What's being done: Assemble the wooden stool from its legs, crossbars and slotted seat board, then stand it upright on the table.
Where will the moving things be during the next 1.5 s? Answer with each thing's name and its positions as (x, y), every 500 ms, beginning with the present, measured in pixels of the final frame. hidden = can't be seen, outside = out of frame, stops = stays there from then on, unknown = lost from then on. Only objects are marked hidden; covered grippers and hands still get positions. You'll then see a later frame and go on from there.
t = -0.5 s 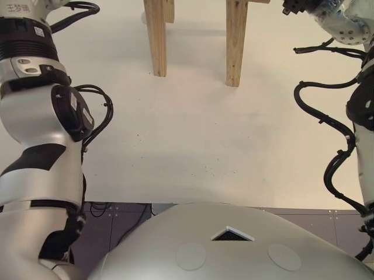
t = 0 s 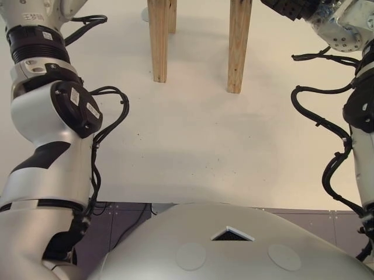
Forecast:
wooden stool: (199, 19) (209, 17) stops

